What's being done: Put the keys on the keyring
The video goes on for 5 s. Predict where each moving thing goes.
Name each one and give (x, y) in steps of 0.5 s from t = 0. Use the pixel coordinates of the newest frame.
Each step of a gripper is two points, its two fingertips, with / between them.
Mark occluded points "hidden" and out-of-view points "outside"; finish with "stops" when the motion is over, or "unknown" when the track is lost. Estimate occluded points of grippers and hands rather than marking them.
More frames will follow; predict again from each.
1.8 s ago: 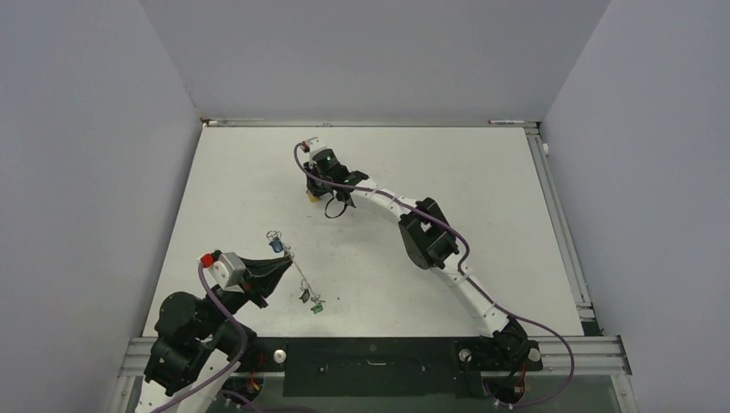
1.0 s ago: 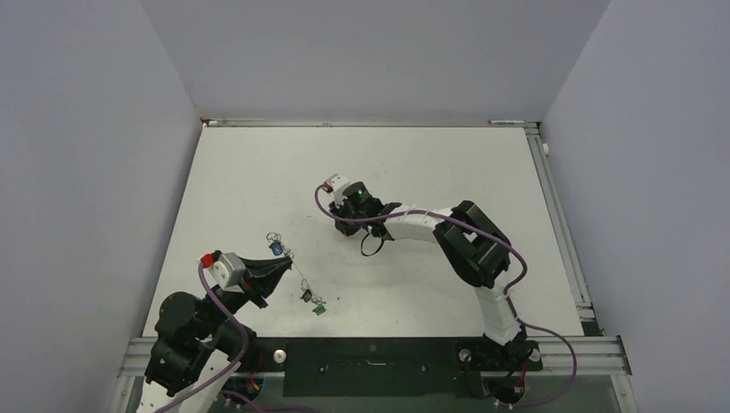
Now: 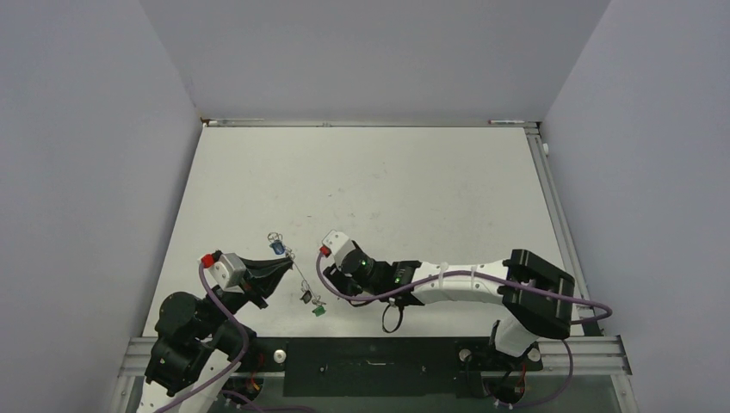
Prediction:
yellow-tagged key: hidden hidden hidden hidden hidden hidden (356, 300) (351, 292) hidden hidden (307, 268)
robot's right gripper: (338, 280)/(351, 266) (348, 285)/(356, 275) (349, 281)/(353, 275) (351, 278)/(353, 275) (353, 271)/(356, 268) (355, 271)/(356, 268) (353, 298)/(354, 294) (352, 293)/(353, 289) (324, 263)/(325, 259) (314, 272)/(314, 267) (309, 268)/(310, 263)

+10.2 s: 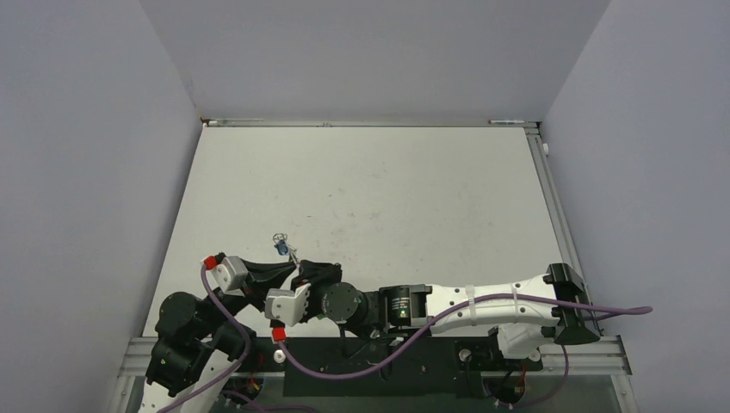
yellow-tagged key: hidden (302, 267) (306, 271) (307, 272) (309, 274) (309, 276) (309, 275) (309, 274) (314, 265) (332, 260) (354, 258)
large metal keyring with tagged keys: (301, 272) (301, 277) (305, 276) (306, 276) (306, 276) (306, 277) (306, 277) (306, 276) (311, 268) (331, 263) (357, 261)
robot's left gripper: (293, 262)/(295, 265) (293, 262)/(295, 265) (295, 263)/(297, 265) (297, 263)/(299, 265) (298, 264)/(300, 266) (298, 264)/(300, 267) (299, 264)/(300, 267) (298, 263)/(300, 267) (285, 245)/(305, 272) (279, 235)/(300, 256) (293, 229)/(310, 246)
robot's right gripper: (300, 268)/(301, 261) (303, 272)/(306, 256) (329, 228)/(336, 207) (315, 262)/(312, 245) (312, 269)/(308, 254) (302, 271)/(298, 258) (300, 269)/(298, 261) (300, 266)/(299, 262) (306, 252)/(306, 248) (346, 245)/(348, 242) (359, 240)/(362, 238)

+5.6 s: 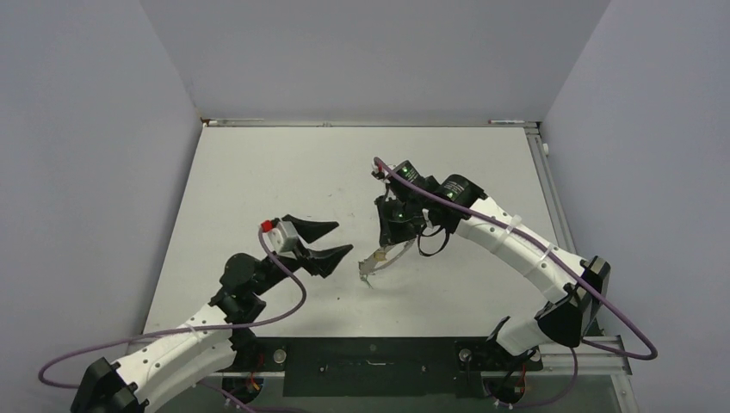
yellow-tagged key: (380, 254) (388, 267) (386, 271) (382, 273) hidden hidden hidden hidden hidden hidden (387, 253)
large metal keyring with tagged keys: (387, 258) (391, 268) (391, 272) (387, 275) (389, 272) (389, 270) (388, 272) (385, 274) (383, 271) (384, 264) (384, 257)
robot's left gripper: (339, 224)/(352, 244) (357, 241)/(369, 273) (378, 250)/(387, 280) (383, 251)/(389, 273) (385, 256)/(389, 267) (386, 256)/(389, 265) (386, 261)/(389, 269) (386, 258)/(389, 265) (386, 256)/(389, 263) (362, 241)/(374, 270) (366, 258)/(374, 279)
robot's right gripper: (382, 244)/(385, 243) (388, 258)/(391, 258) (386, 260)/(389, 260) (382, 262)/(386, 262) (382, 261)/(385, 261) (380, 261)/(386, 260) (373, 251)/(390, 250) (378, 260)/(389, 260) (381, 258)/(384, 258) (388, 251)/(392, 251) (392, 242)/(395, 242)

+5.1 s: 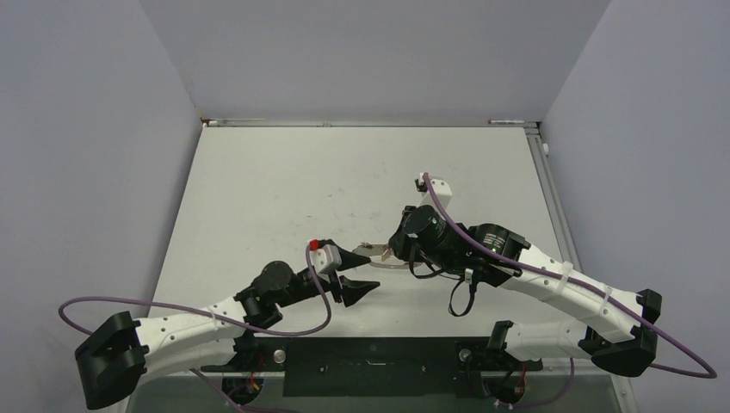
yellow-tagged key: (387, 253) (383, 253) (382, 252) (381, 251) (378, 252) (380, 259) (382, 264) (379, 264) (375, 262) hidden hidden
robot's left gripper: (371, 260)/(379, 281) (374, 252)/(384, 273) (382, 249)/(386, 258) (384, 249)/(385, 252) (375, 247)/(381, 255) (359, 253)/(370, 284) (366, 249)/(378, 286) (378, 243)/(389, 270) (386, 249)/(390, 260) stops
robot's right gripper: (391, 242)/(394, 242) (387, 242)/(390, 242) (385, 243)/(389, 243) (386, 243)/(390, 243) (385, 246)/(388, 247) (385, 246)/(389, 246) (385, 250)/(389, 249) (383, 252)/(386, 252) (382, 253)/(386, 253) (382, 253)/(386, 252) (373, 248)/(388, 247)

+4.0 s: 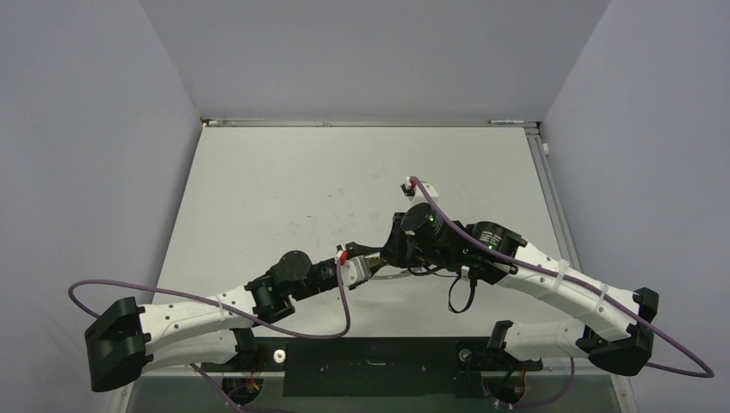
large metal keyring with tagged keys: (382, 266) (382, 260) (382, 256) (378, 257) (377, 255) (379, 252) (383, 249) (382, 249) (381, 245) hidden hidden
robot's left gripper: (386, 249)/(390, 260) (387, 253)/(388, 256) (386, 254)/(387, 257) (383, 250)/(384, 253) (373, 239)/(375, 241) stops
robot's right gripper: (382, 253)/(386, 253) (382, 253)/(386, 252) (373, 248)/(388, 247) (372, 245)/(387, 241) (362, 264)/(373, 258) (364, 241)/(382, 235) (362, 237)/(374, 233) (366, 238)/(370, 236) stops

